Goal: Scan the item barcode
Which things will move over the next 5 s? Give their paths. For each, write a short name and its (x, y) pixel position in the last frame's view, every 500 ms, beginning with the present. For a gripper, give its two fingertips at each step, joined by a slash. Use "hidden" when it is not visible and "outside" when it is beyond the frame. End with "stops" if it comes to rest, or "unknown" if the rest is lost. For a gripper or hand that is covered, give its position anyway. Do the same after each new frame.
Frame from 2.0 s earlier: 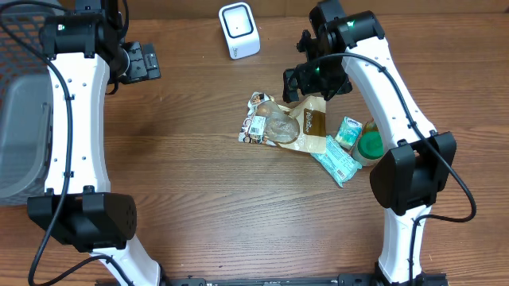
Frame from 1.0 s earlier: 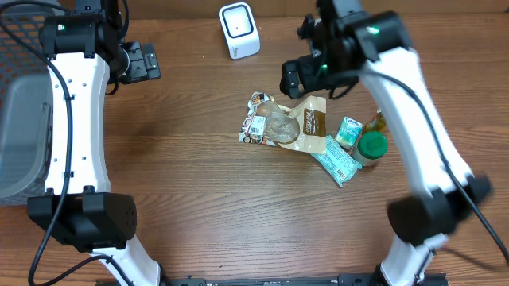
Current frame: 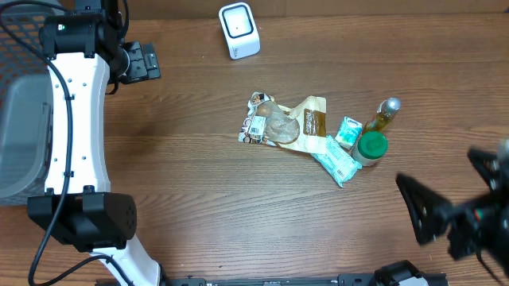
robot's left gripper: (109, 83)/(153, 72) (109, 83)/(153, 72) (109, 83)/(153, 72) (109, 83)/(153, 72) (109, 83)/(153, 72) (109, 83)/(153, 72) (109, 83)/(153, 72) (109, 83)/(153, 72) (115, 82)/(159, 72) (151, 77)/(208, 81) (51, 147)/(125, 154)
robot's right gripper: (394, 177)/(458, 154) (397, 218)/(456, 202) (388, 170)/(451, 154) (353, 161)/(404, 146) (338, 171)/(379, 157) (342, 169)/(383, 156) (349, 166)/(391, 157) stops

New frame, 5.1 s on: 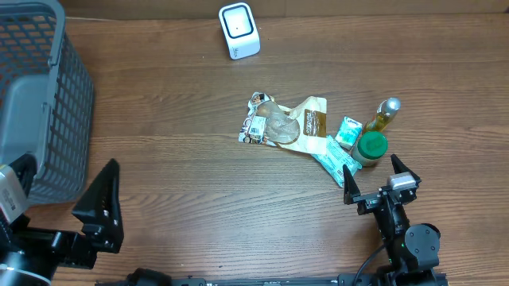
robot's left gripper: (41, 155)/(115, 157) (80, 182)/(138, 172) (100, 174)/(151, 165) (78, 153)/(133, 151) (83, 162)/(136, 162) (106, 160)/(150, 154) (120, 173)/(160, 164) stops

